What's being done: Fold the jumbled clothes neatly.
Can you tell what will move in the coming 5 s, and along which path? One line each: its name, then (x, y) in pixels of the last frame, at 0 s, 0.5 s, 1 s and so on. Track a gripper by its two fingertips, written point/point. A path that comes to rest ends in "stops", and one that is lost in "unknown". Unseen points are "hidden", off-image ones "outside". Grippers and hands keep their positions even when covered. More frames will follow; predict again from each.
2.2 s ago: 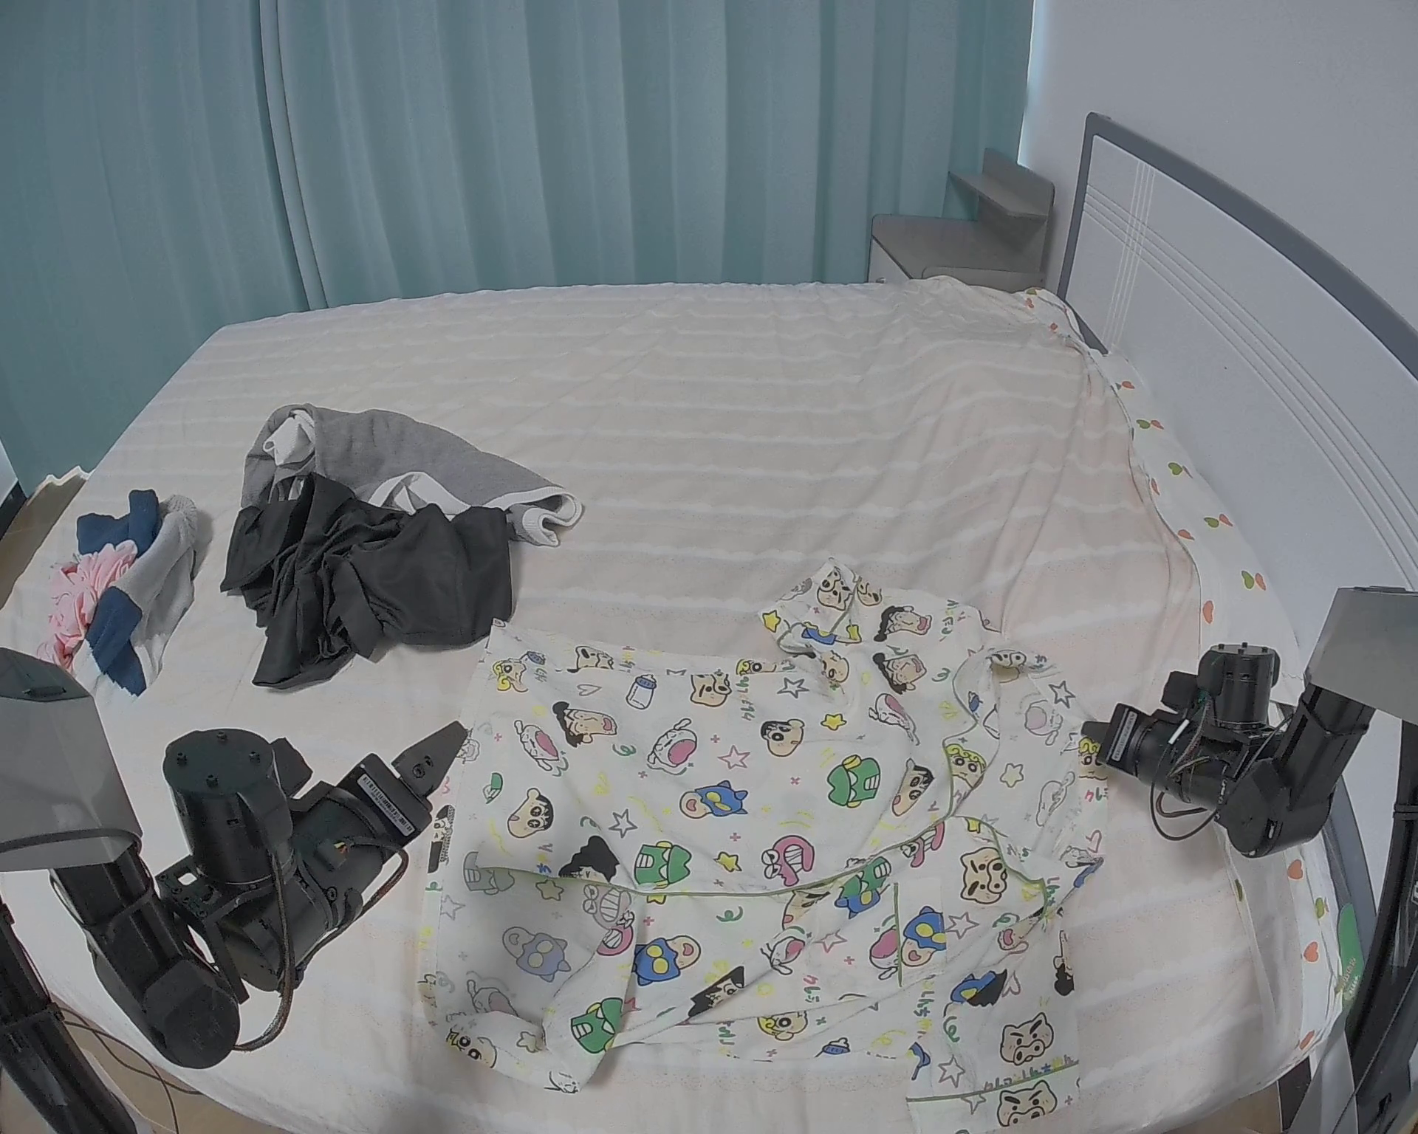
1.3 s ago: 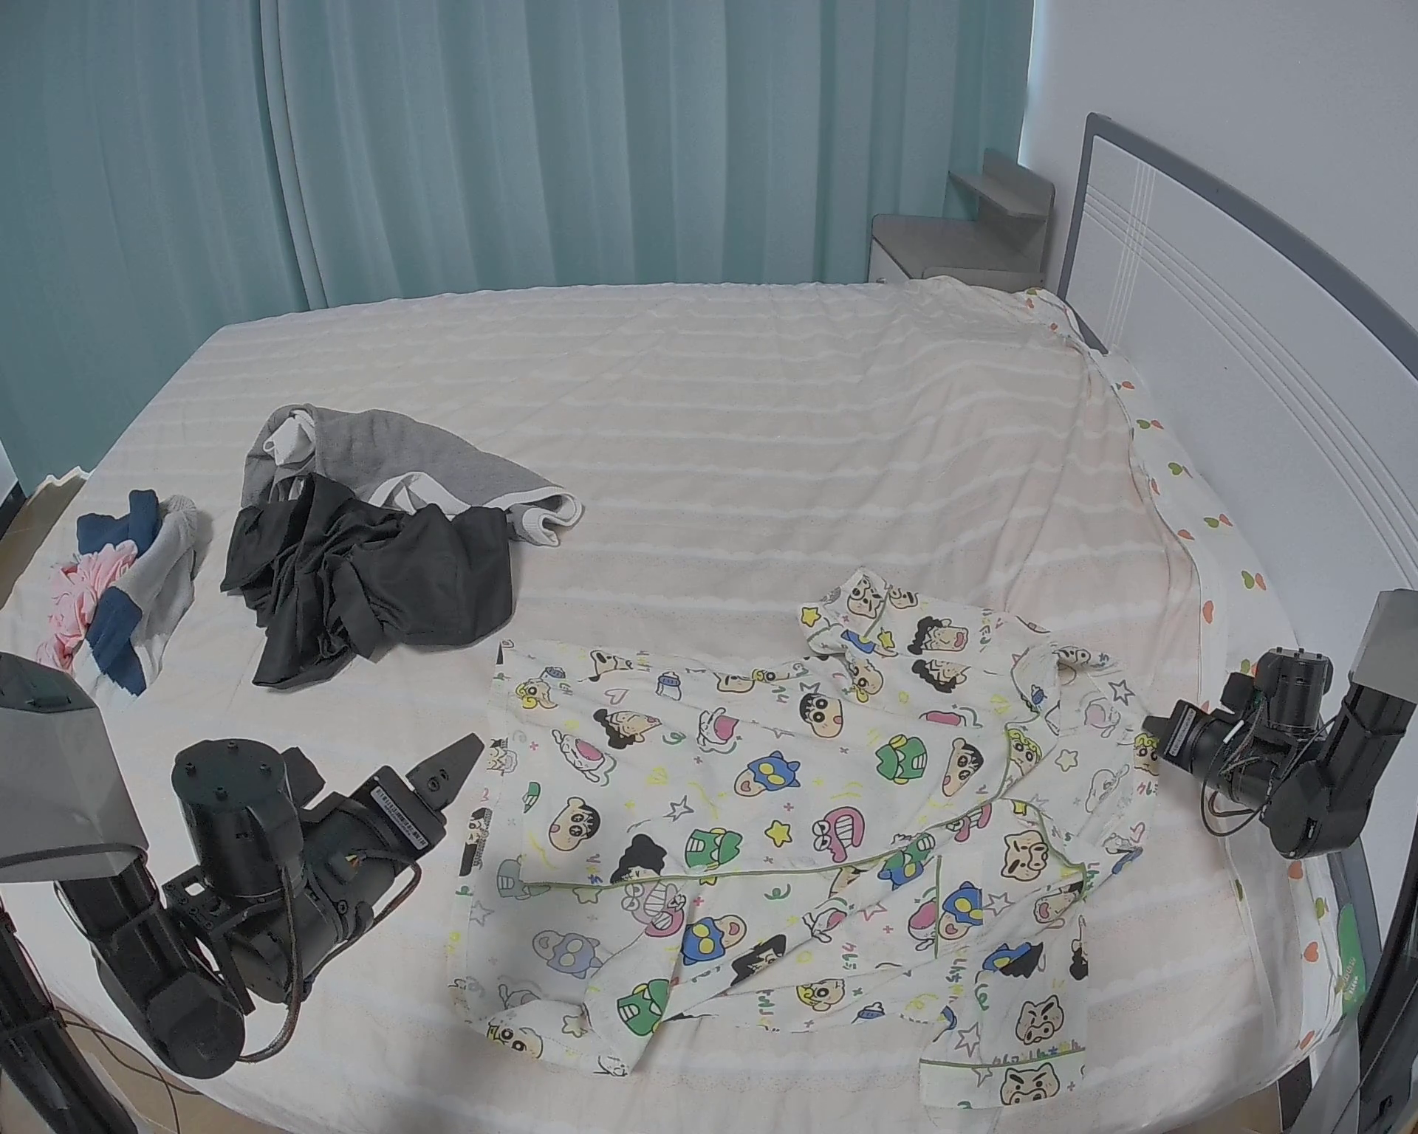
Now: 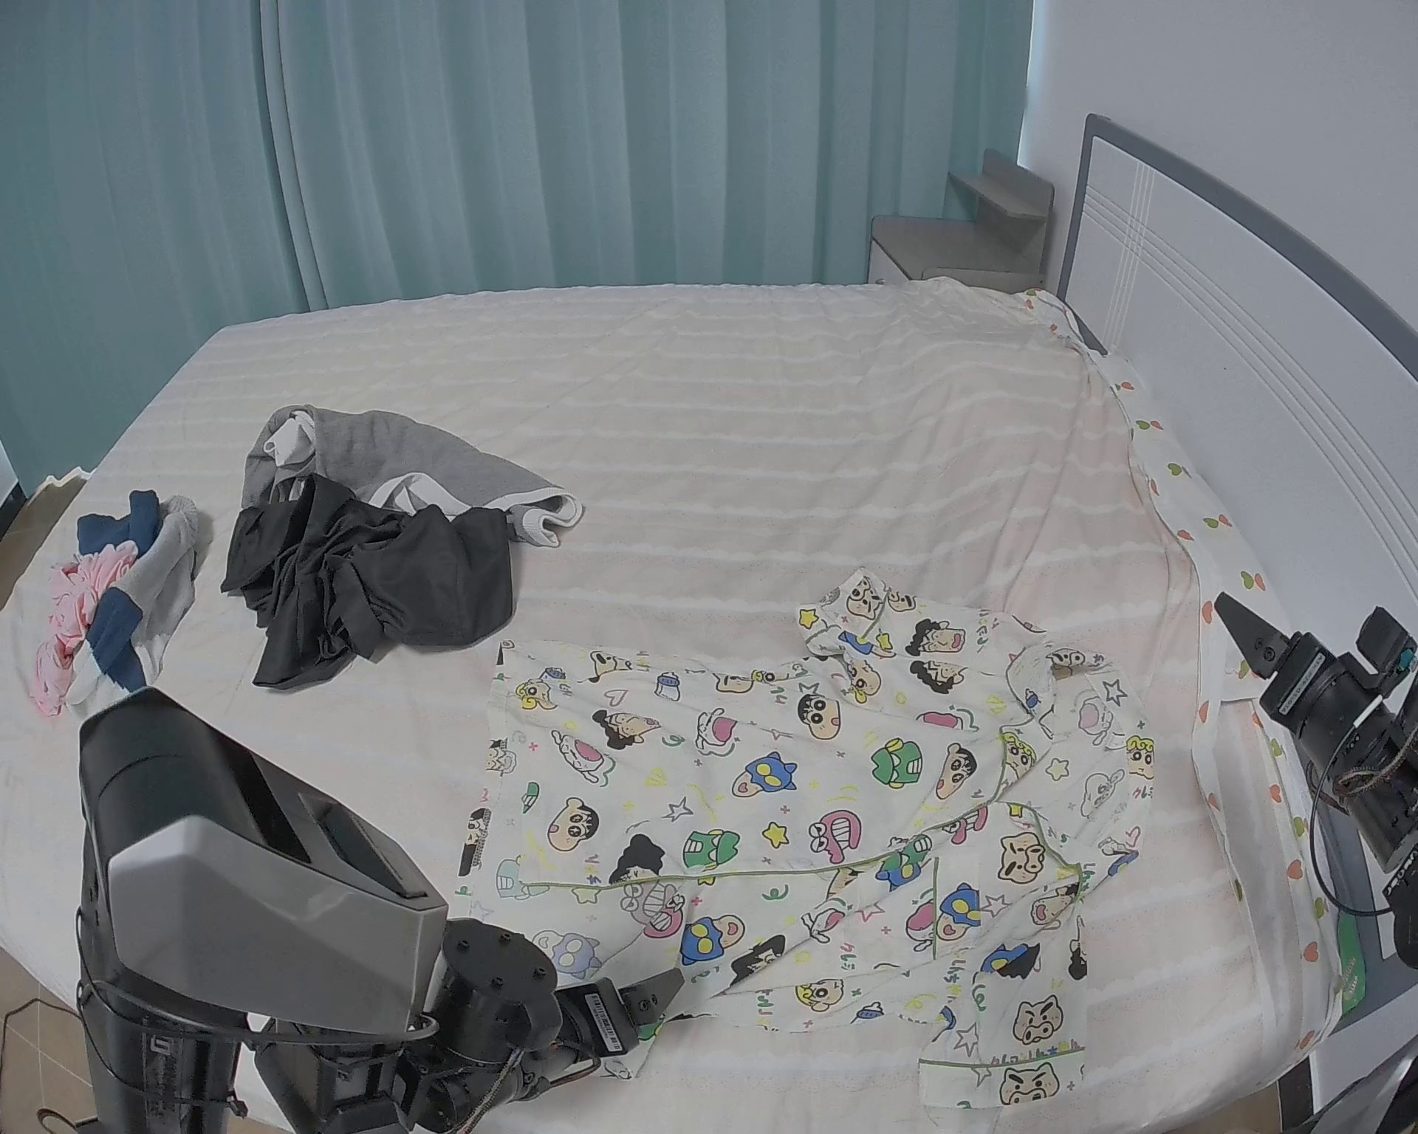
robot's left gripper: (573, 993)/(673, 970) (585, 1001)/(683, 978) (583, 1007)/(682, 985) (614, 983)/(618, 982) (595, 958)/(600, 956) (550, 895)/(554, 894) (531, 837)/(535, 835) (539, 838)/(554, 833) (473, 798)/(562, 766) (478, 776)/(560, 735) (493, 787)/(569, 743)

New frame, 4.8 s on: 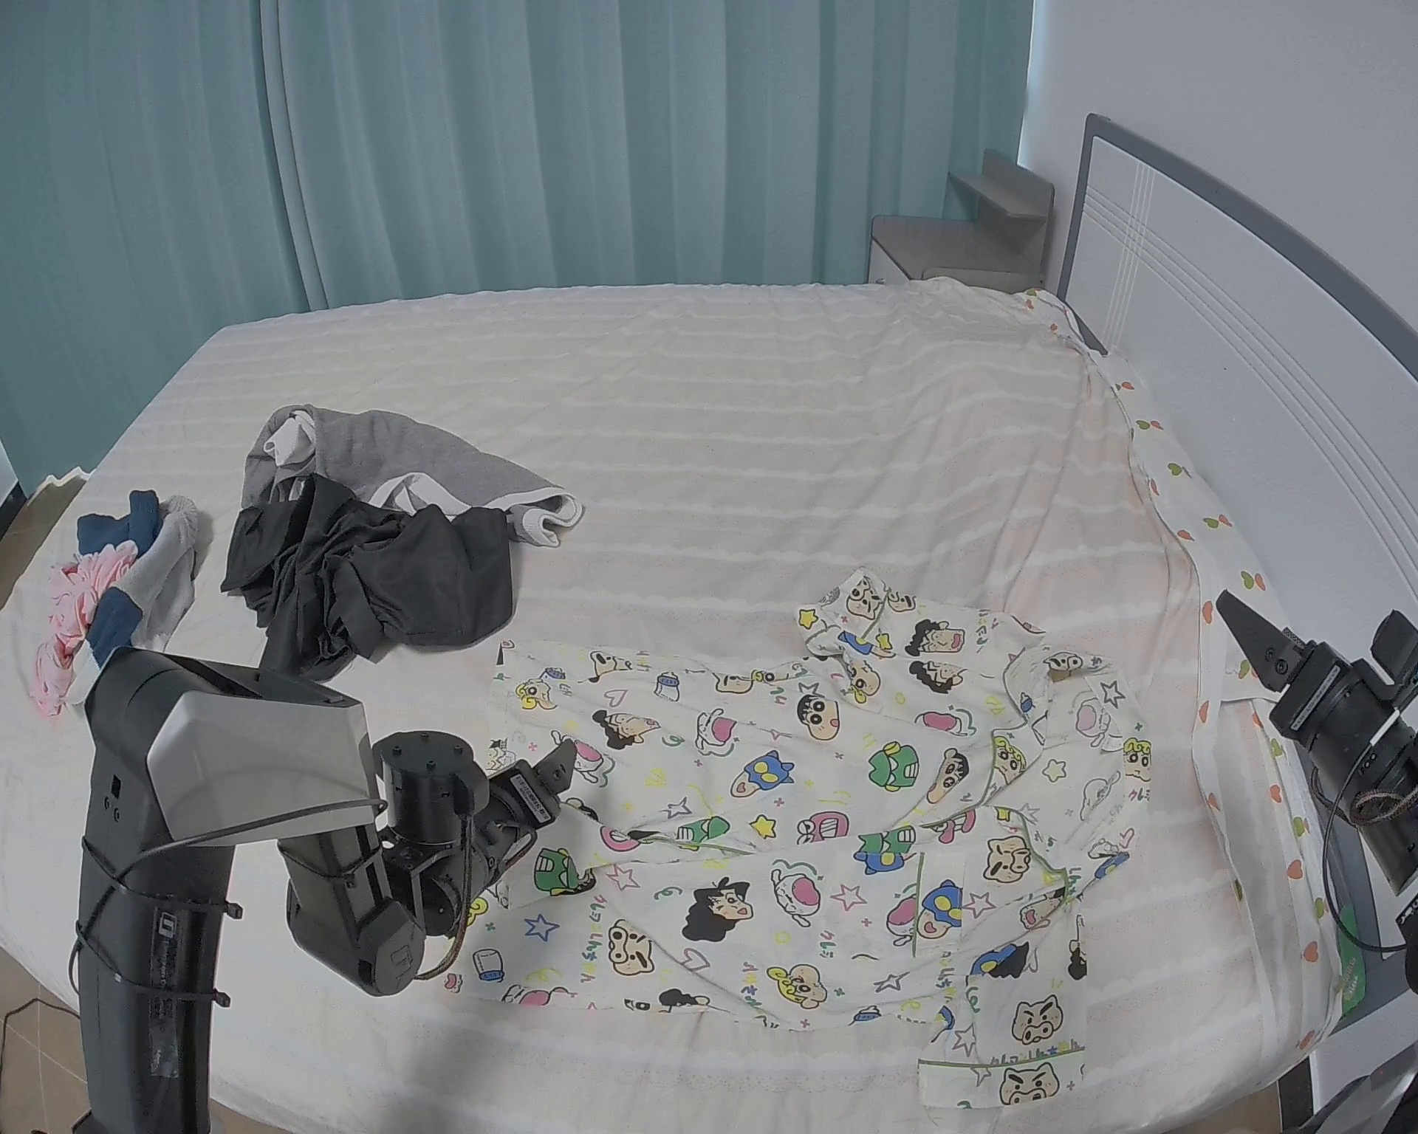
robot's left gripper: (483, 783)/(562, 741) (500, 791)/(574, 746) (533, 773)/(548, 763) (520, 755)/(523, 753) (501, 770)/(531, 750) (509, 782)/(581, 737) (525, 783)/(589, 743) (542, 769)/(545, 767) (513, 757)/(516, 755) (487, 748)/(490, 746) (479, 757)/(482, 755)

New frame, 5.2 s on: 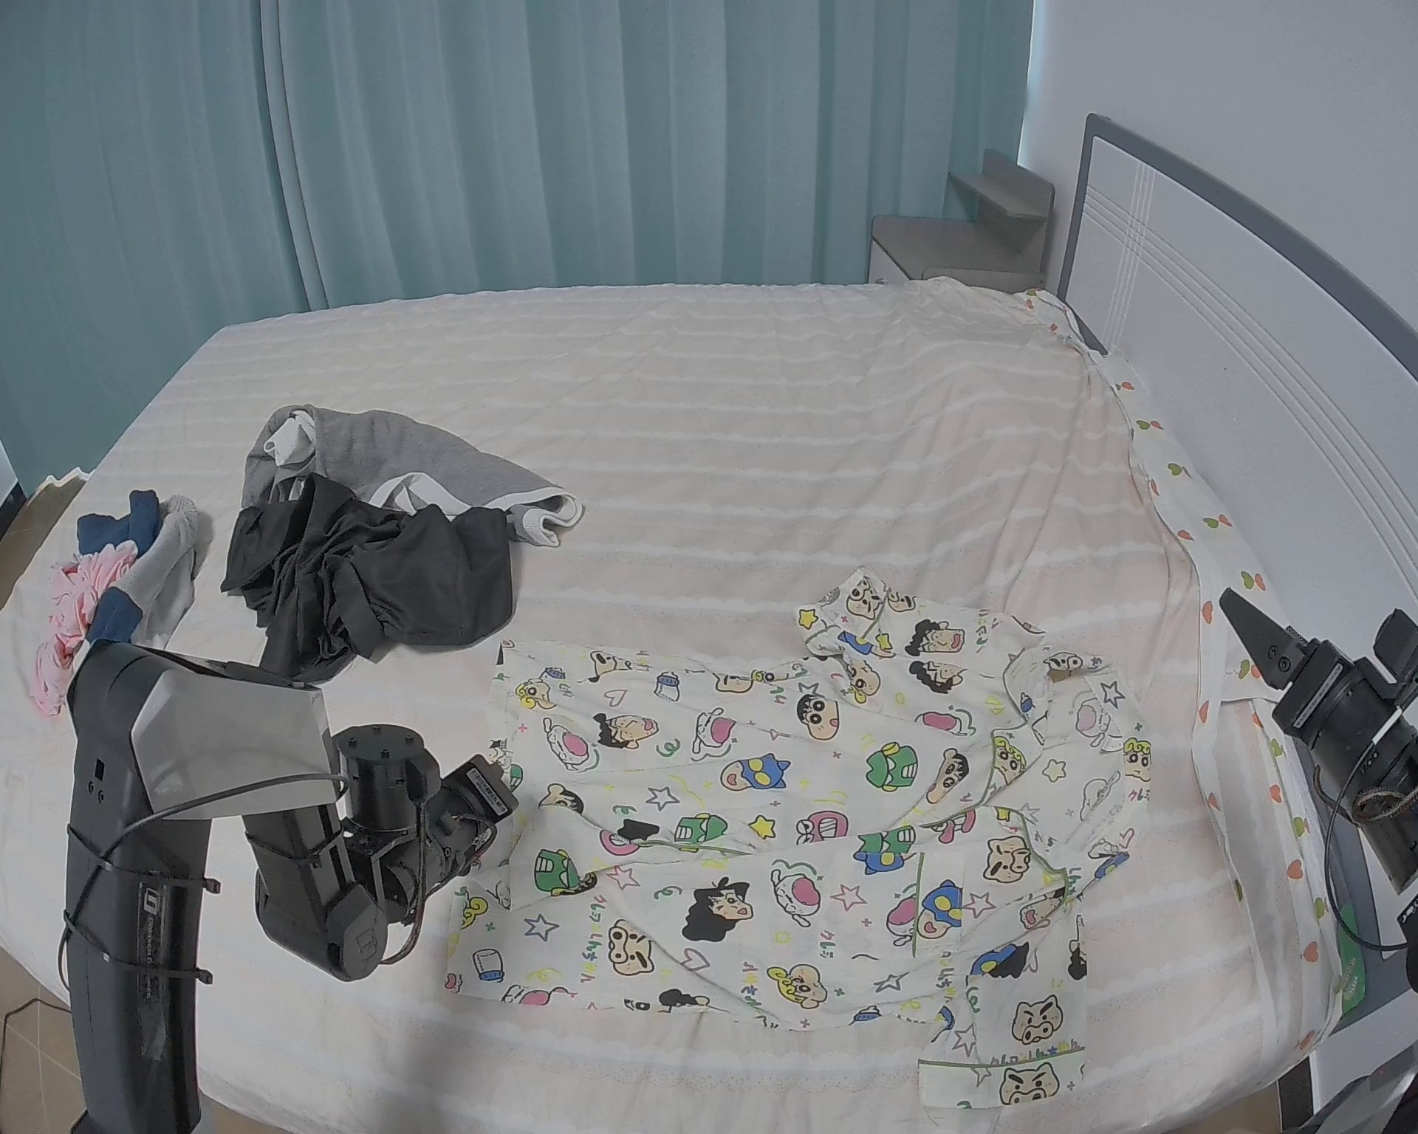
robot's left gripper: (486, 768)/(493, 764) (492, 797)/(564, 752) (507, 809)/(579, 767) (532, 801)/(535, 799) (495, 782)/(498, 780) (471, 783)/(474, 781) (461, 793)/(465, 791) (420, 799)/(489, 755) (439, 744)/(509, 694) (467, 701)/(531, 639) (502, 709)/(567, 647)
robot's right gripper: (1234, 584)/(1290, 625) (1235, 582)/(1291, 623) (1236, 582)/(1291, 623) (1235, 583)/(1291, 624) (1238, 579)/(1293, 621) (1239, 577)/(1294, 619) (1240, 577)/(1294, 619) (1242, 574)/(1296, 616) (1250, 564)/(1303, 607) (1357, 505)/(1388, 543) outside

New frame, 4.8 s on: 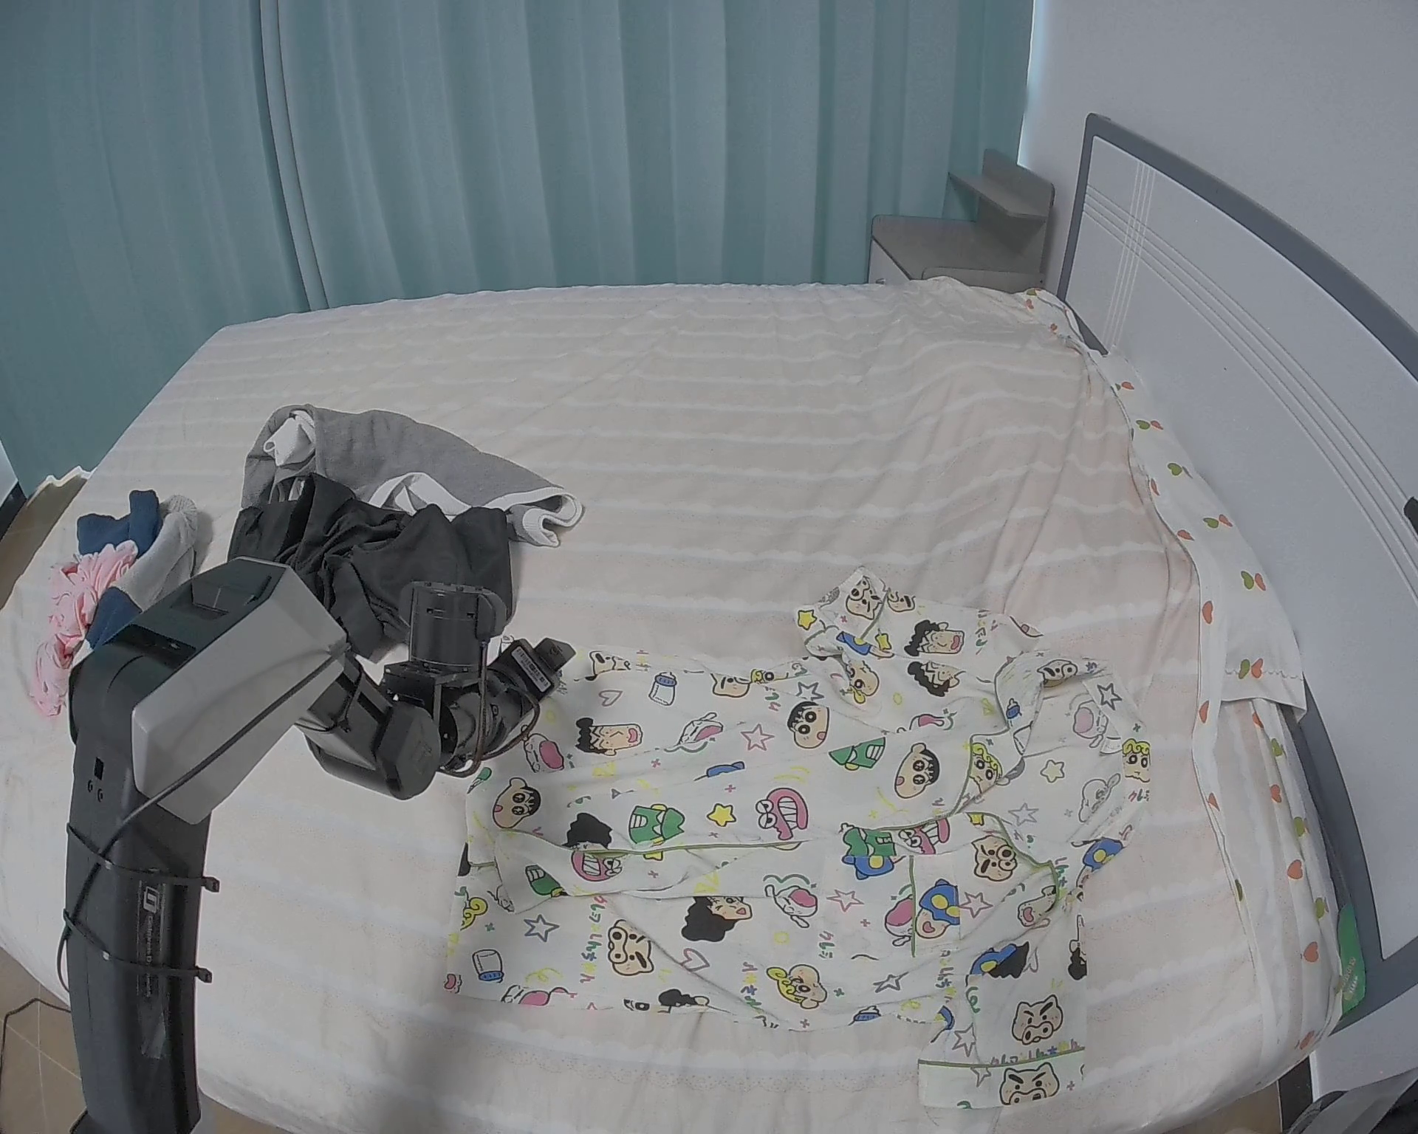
robot's left gripper: (497, 711)/(561, 648) (496, 698)/(560, 636) (477, 675)/(538, 610) (489, 674)/(551, 610) (490, 654)/(551, 590) (508, 658)/(542, 623) (506, 634)/(509, 631) (489, 596)/(491, 593) (473, 587)/(476, 584) (458, 581)/(460, 578) (454, 574)/(456, 571)

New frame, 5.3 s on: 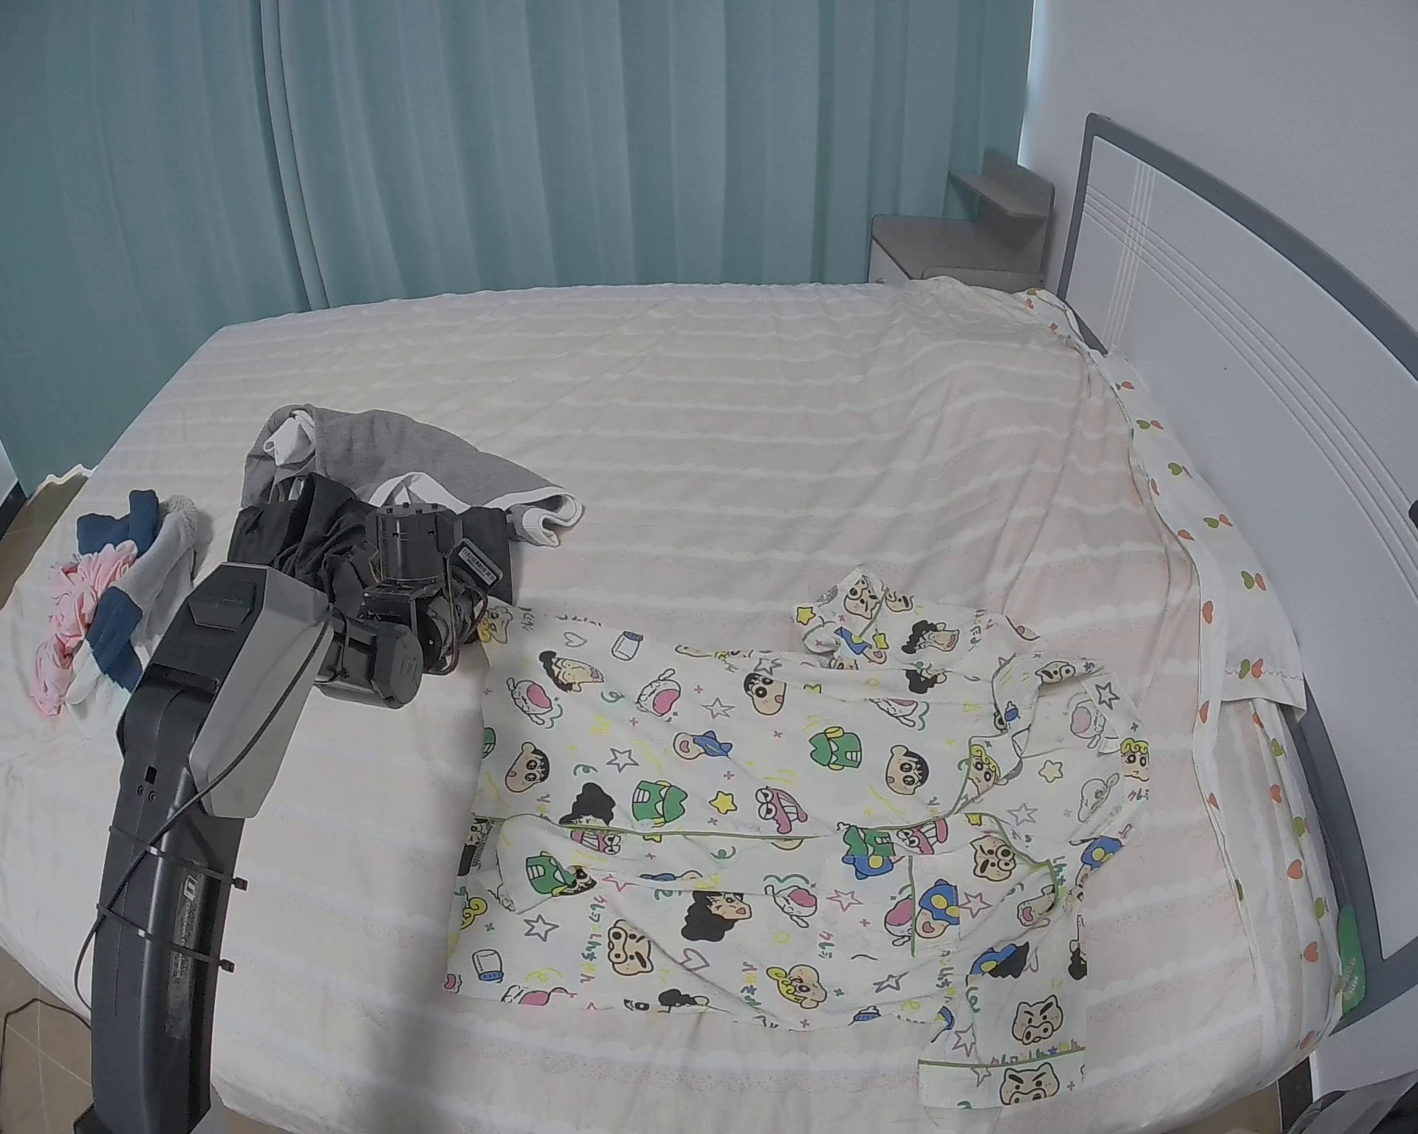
robot's left gripper: (452, 576)/(460, 566) (411, 602)/(468, 539) (427, 708)/(491, 646) (482, 880)/(552, 819) (485, 855)/(552, 797) (474, 866)/(544, 820) (484, 862)/(551, 816) (507, 832)/(520, 823) (482, 810)/(484, 808) (455, 761)/(458, 759) (469, 760)/(471, 758)

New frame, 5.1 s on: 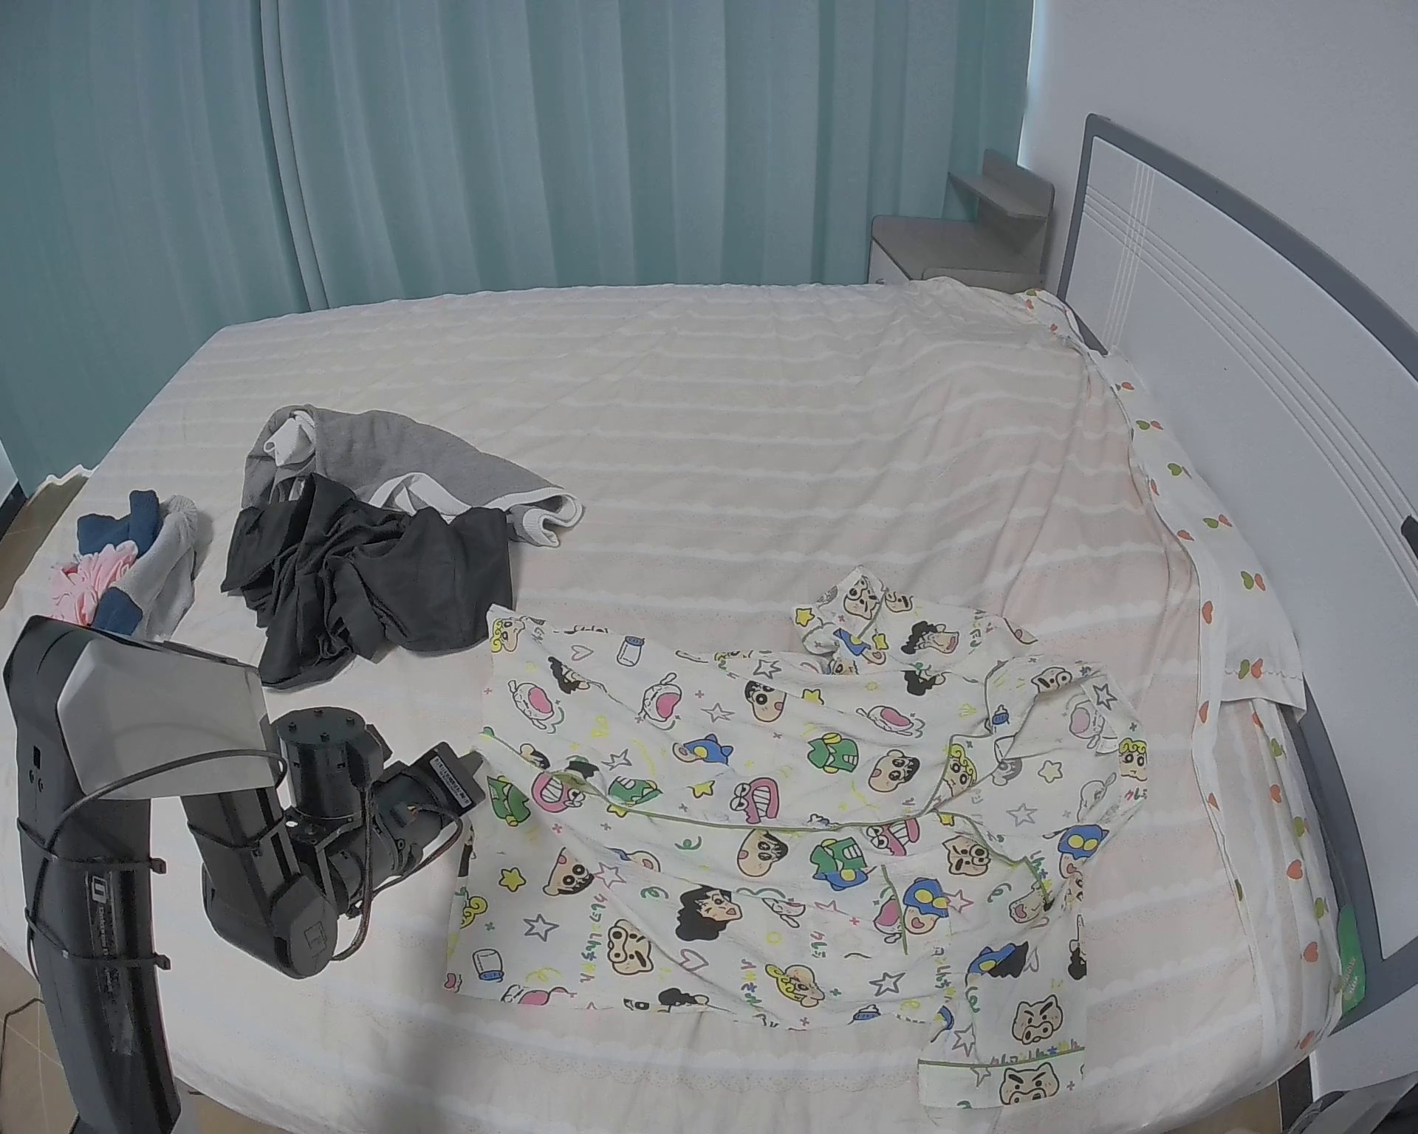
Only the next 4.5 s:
white cartoon-print pajama shirt: (800, 820) (800, 820) (800, 820) (800, 820) (800, 820) (799, 788) (795, 732) (793, 705) stops
robot's left gripper: (469, 755)/(471, 754) (461, 766)/(483, 753) (414, 798)/(488, 759) (362, 814)/(435, 777) (360, 860)/(418, 798) (410, 891)/(437, 797) (430, 917)/(463, 825) (446, 933)/(484, 847) (451, 944)/(491, 859) (453, 946)/(495, 862)
robot's right gripper: (1411, 513)/outside (1411, 513)/outside (1412, 512)/outside (1413, 511)/outside (1410, 518)/outside (1358, 592)/(1373, 629) (1248, 703)/(1267, 744) (1118, 774)/(1167, 815) (1053, 813)/(1116, 830) (1015, 840)/(1078, 853)

